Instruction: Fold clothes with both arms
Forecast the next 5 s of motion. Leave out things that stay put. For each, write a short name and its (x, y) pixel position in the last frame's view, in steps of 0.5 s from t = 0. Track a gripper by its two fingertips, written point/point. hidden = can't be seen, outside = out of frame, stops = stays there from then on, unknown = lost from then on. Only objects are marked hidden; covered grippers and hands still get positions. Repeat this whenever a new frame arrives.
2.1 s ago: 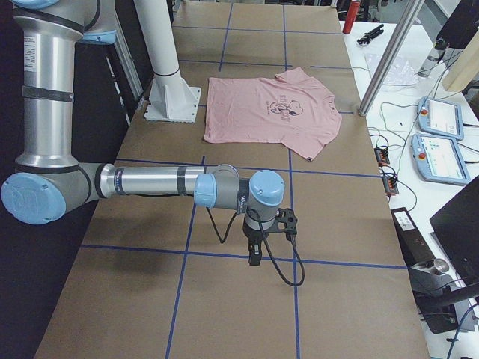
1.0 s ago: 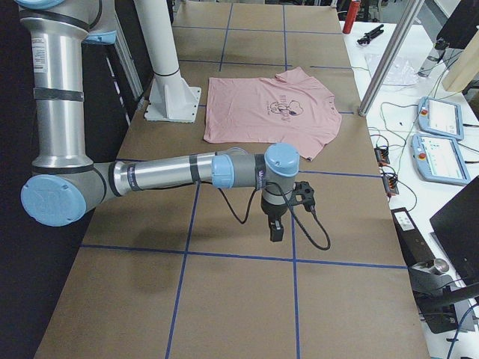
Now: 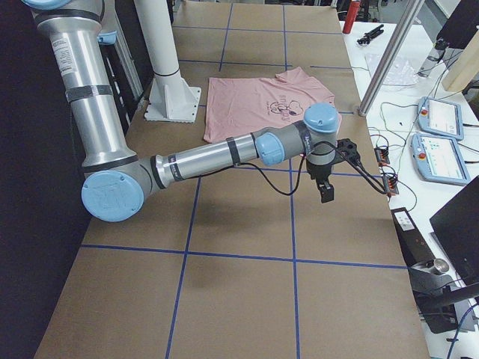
robot's left gripper: outside outside (316, 1)/(309, 7) stops
robot's right gripper: (320, 169)/(331, 190) (326, 141)/(335, 160) (324, 140)/(329, 157) (312, 144)/(315, 157) (309, 151)/(310, 160) (309, 154)/(311, 162) (309, 155)/(310, 162) (309, 157)/(310, 160) (312, 146)/(312, 146) (309, 123)/(309, 123) (306, 117)/(306, 118)

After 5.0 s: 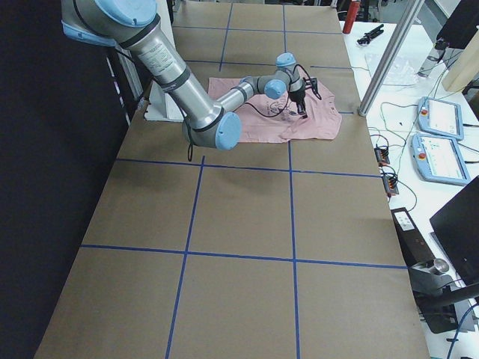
robot's left gripper: (315, 1)/(308, 7) (313, 5)/(306, 12) (307, 23)/(303, 29) (301, 48)/(301, 53) (301, 61)/(301, 65) (302, 64)/(302, 68) (300, 67)/(299, 71) (299, 70)/(299, 71) (299, 69)/(299, 69) (303, 71)/(303, 71) (305, 84)/(306, 84)
robot's right gripper: (306, 118)/(306, 118) (308, 107)/(309, 115) (322, 106)/(327, 120) (328, 130)/(337, 147) stops

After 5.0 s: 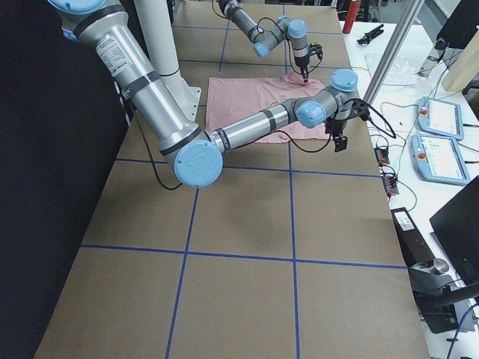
robot's left gripper: (306, 83)/(306, 83) (304, 86)/(304, 89) (299, 75)/(299, 85) (281, 60)/(279, 66) (250, 58)/(249, 62) (219, 68)/(219, 73) (210, 73)/(211, 78) (210, 76)/(211, 81) (213, 77)/(213, 81) stops
robot's right gripper: (328, 134)/(337, 151) (327, 134)/(336, 151) (327, 131)/(334, 148) (298, 115)/(299, 131) (245, 115)/(241, 129) (216, 115)/(211, 128) (210, 113)/(206, 126) stops

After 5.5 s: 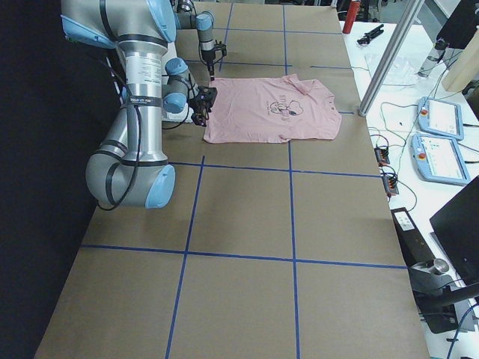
pink t-shirt: (271, 109) (271, 109) (271, 109) (271, 109) (271, 109) (271, 109) (271, 109) (269, 108) (265, 103) (261, 99) (262, 98)
robot's left gripper: (213, 80)/(213, 82) (213, 80)/(213, 81) (213, 80)/(213, 80) (213, 80)/(213, 80) (213, 80)/(213, 80) (213, 79)/(213, 79) (213, 79)/(213, 79) (213, 79)/(213, 79) (213, 73)/(213, 74) (215, 43)/(215, 43) (226, 36)/(226, 36)
robot's right gripper: (210, 113)/(205, 126) (210, 113)/(205, 126) (210, 113)/(205, 126) (210, 121)/(206, 131) (211, 130)/(207, 139) (210, 134)/(207, 142) (210, 135)/(208, 141) (209, 138)/(209, 138) (211, 129)/(211, 129) (208, 104)/(208, 105) (217, 87)/(217, 87)

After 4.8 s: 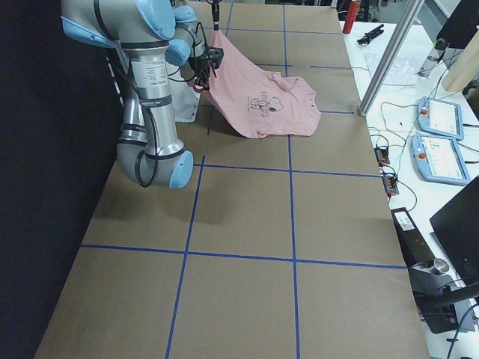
pink t-shirt: (259, 96) (268, 101) (276, 103) (283, 104) stops
robot's left gripper: (219, 32)/(219, 32) (248, 43)/(248, 43) (277, 47)/(277, 47) (295, 55)/(295, 55) (304, 65)/(304, 65) (306, 57)/(304, 65) (286, 54)/(285, 61) (264, 69)/(263, 73) (257, 74)/(257, 78) stops
robot's right gripper: (210, 87)/(210, 88) (241, 94)/(241, 94) (276, 106)/(276, 106) (300, 114)/(300, 114) (311, 123)/(311, 124) (317, 118)/(318, 126) (317, 112)/(319, 124) stops

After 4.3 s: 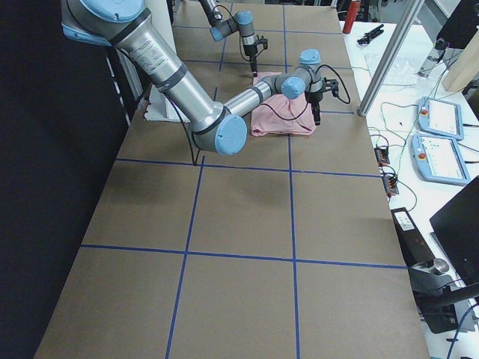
pink t-shirt: (284, 105) (283, 105) (283, 104) (282, 101) (283, 96) (293, 90) (301, 88) (306, 87) stops
robot's left gripper: (256, 74)/(256, 78) (256, 74)/(256, 78) (256, 76)/(256, 78) (255, 75)/(255, 75) (272, 64)/(272, 64) (308, 59)/(308, 59) (328, 58)/(328, 58) (328, 44)/(325, 53) stops
robot's right gripper: (316, 112)/(317, 125) (315, 113)/(317, 126) (314, 115)/(316, 128) (313, 115)/(315, 128) (313, 115)/(315, 128) (313, 115)/(314, 128) (313, 114)/(314, 127) (306, 105)/(304, 117) (293, 98)/(290, 108) (285, 101)/(282, 109) (283, 102)/(280, 110)

